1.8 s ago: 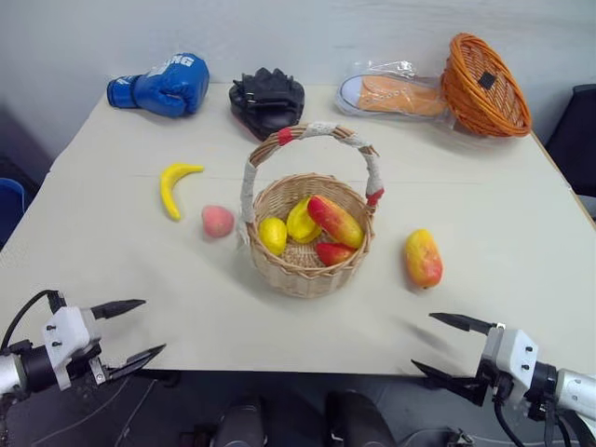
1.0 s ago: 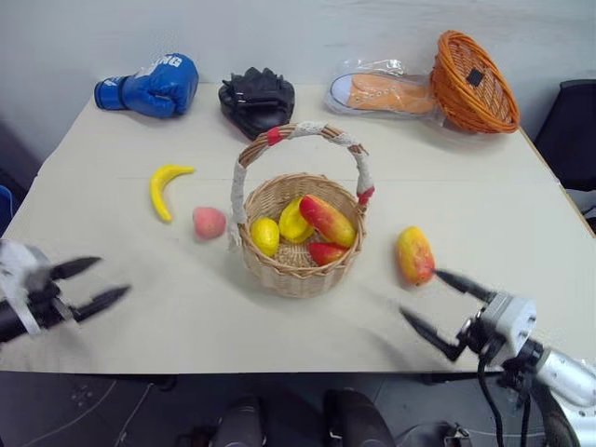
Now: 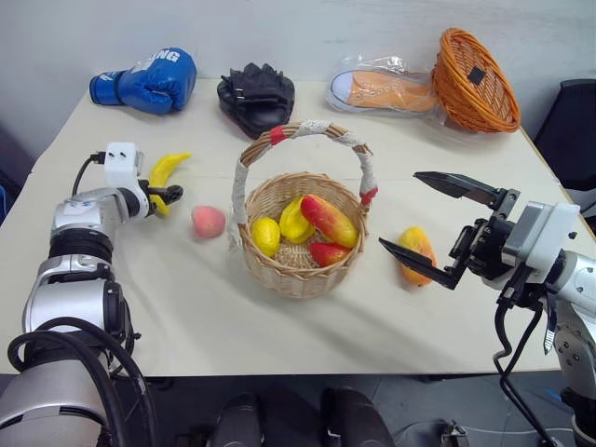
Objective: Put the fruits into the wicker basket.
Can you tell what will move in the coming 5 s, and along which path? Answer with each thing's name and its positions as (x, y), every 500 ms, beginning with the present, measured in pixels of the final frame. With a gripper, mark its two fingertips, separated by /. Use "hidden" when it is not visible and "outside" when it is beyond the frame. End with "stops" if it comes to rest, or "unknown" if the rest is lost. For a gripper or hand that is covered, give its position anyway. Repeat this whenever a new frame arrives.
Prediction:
yellow banana: (163, 177) (169, 178) (114, 140) (275, 228) (284, 243) (294, 258) (303, 261) stops
pink peach: (208, 222) (208, 222) (206, 223) (214, 219) (207, 222) (199, 225) (204, 223) (206, 222) (226, 224) (255, 227) (281, 227)
red-yellow mango: (329, 220) (328, 220) (327, 220) (333, 220) (325, 219) (316, 219) (322, 219) stops
left gripper: (164, 190)/(183, 191) (156, 196)/(170, 212) (92, 154)/(111, 159) (244, 226)/(255, 243) (191, 233)/(206, 252) (138, 241)/(156, 261) (125, 231)/(149, 249) (193, 200)/(214, 226) (231, 200)/(246, 230) (266, 205)/(277, 240) (295, 203)/(303, 246)
right gripper: (413, 174)/(378, 238) (416, 183)/(382, 242) (422, 221)/(393, 276) (442, 248)/(413, 293) (420, 234)/(390, 283) (397, 221)/(368, 272) (384, 219)/(355, 272) (384, 218)/(354, 271) (396, 219)/(363, 270) (414, 220)/(378, 268) (434, 220)/(394, 262)

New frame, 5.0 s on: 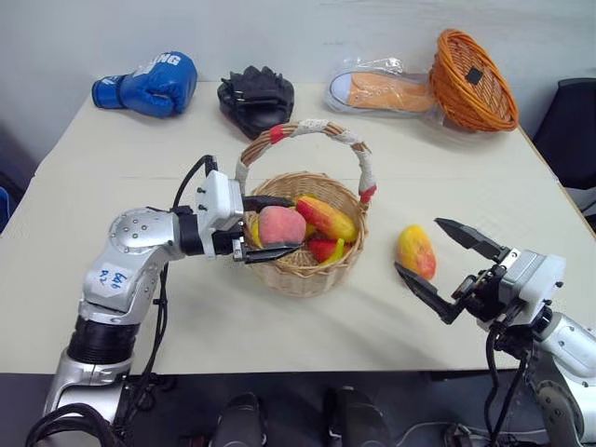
yellow banana: (307, 261) (306, 261) (304, 261) (301, 261) (298, 261) (300, 260) (308, 260) (299, 258) (303, 271) (410, 213) (487, 213)
pink peach: (281, 227) (292, 241) (297, 249) (294, 249) (293, 249) (295, 249) (305, 250) (298, 249) (298, 258) (402, 199) (481, 202)
yellow-orange mango: (416, 254) (416, 254) (414, 253) (411, 252) (400, 258) (353, 258) (280, 235) (273, 234) (274, 240) (394, 165) (491, 173)
wicker basket with handle: (304, 222) (302, 222) (300, 222) (297, 222) (294, 222) (296, 221) (304, 220) (294, 219) (299, 228) (431, 166) (504, 185)
yellow lemon: (266, 233) (265, 233) (263, 233) (260, 234) (257, 234) (259, 233) (266, 232) (258, 231) (262, 237) (380, 168) (472, 182)
yellow starfruit: (300, 218) (299, 217) (297, 217) (293, 217) (291, 217) (293, 216) (302, 215) (293, 213) (304, 222) (417, 176) (501, 194)
red-yellow mango: (326, 218) (325, 220) (323, 221) (319, 221) (317, 221) (318, 220) (326, 219) (317, 217) (324, 231) (445, 188) (524, 202)
small red fruit: (327, 250) (329, 248) (329, 248) (326, 248) (324, 248) (326, 247) (334, 246) (325, 245) (328, 259) (428, 211) (506, 218)
left gripper: (295, 203)/(303, 246) (229, 209)/(238, 255) (194, 216)/(203, 263) (204, 220)/(212, 268) (210, 220)/(218, 271) (212, 225)/(219, 276) (219, 229)/(227, 279) (213, 221)/(223, 270) (215, 219)/(225, 264) (235, 197)/(246, 241) (252, 192)/(260, 234)
right gripper: (434, 220)/(394, 262) (481, 276)/(438, 305) (485, 274)/(443, 293) (439, 231)/(400, 246) (413, 255)/(381, 278) (364, 246)/(345, 283) (316, 219)/(302, 264) (387, 183)/(371, 224) (333, 200)/(332, 211) (480, 158)/(472, 167) (551, 181)/(541, 183)

